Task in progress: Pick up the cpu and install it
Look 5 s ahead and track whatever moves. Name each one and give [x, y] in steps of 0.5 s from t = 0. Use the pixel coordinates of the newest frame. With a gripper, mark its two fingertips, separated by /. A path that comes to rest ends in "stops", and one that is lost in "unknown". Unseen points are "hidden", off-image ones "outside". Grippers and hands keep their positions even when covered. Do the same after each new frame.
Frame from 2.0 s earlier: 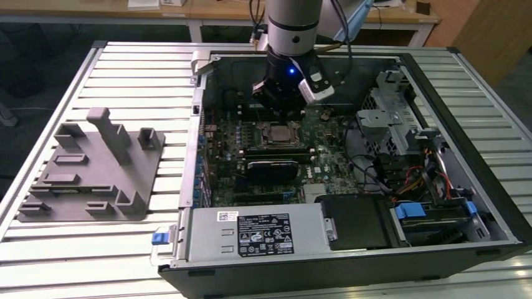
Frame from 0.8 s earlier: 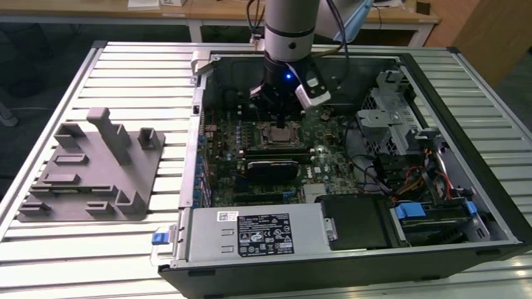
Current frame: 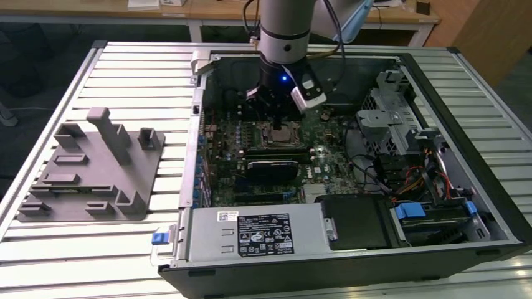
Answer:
gripper: [276, 127]/[276, 127] [275, 128]/[275, 128] [273, 129]/[273, 129] [271, 130]/[271, 130] [271, 130]/[271, 130] [270, 131]/[270, 131] [268, 132]/[268, 132] stops

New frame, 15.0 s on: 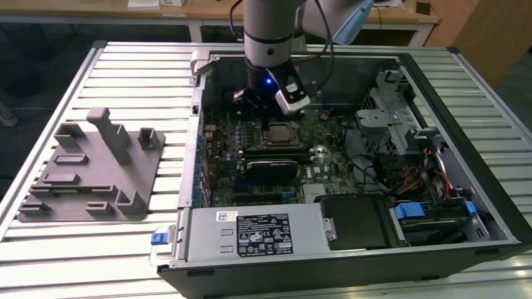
gripper: [265, 128]/[264, 128] [265, 125]/[265, 125] [265, 121]/[265, 121] [265, 119]/[265, 119] [266, 119]/[265, 119] [270, 119]/[270, 119] [275, 119]/[275, 119] [280, 119]/[280, 119] stops

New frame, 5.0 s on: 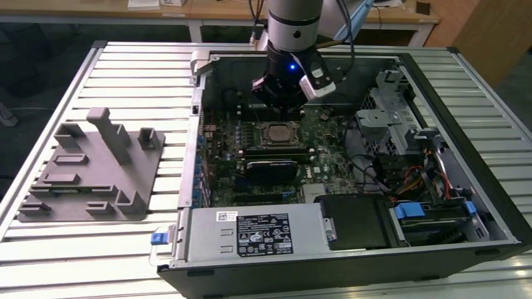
gripper: [282, 119]/[282, 119] [281, 119]/[280, 119] [276, 119]/[276, 119] [269, 119]/[269, 119] [263, 119]/[262, 119] [258, 119]/[257, 119] [254, 119]/[254, 119] [252, 119]/[252, 119] stops

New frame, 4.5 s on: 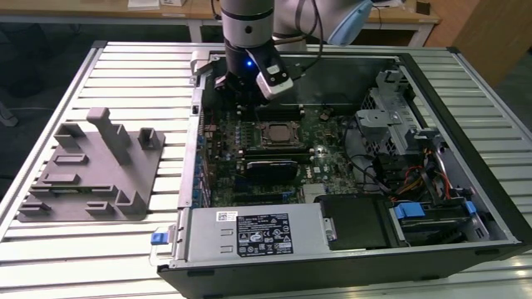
gripper: [251, 117]/[251, 117] [251, 115]/[251, 115] [251, 114]/[251, 114] [250, 113]/[250, 113] [248, 113]/[248, 113] [247, 110]/[246, 110] [245, 109]/[245, 109] [245, 107]/[244, 107] stops

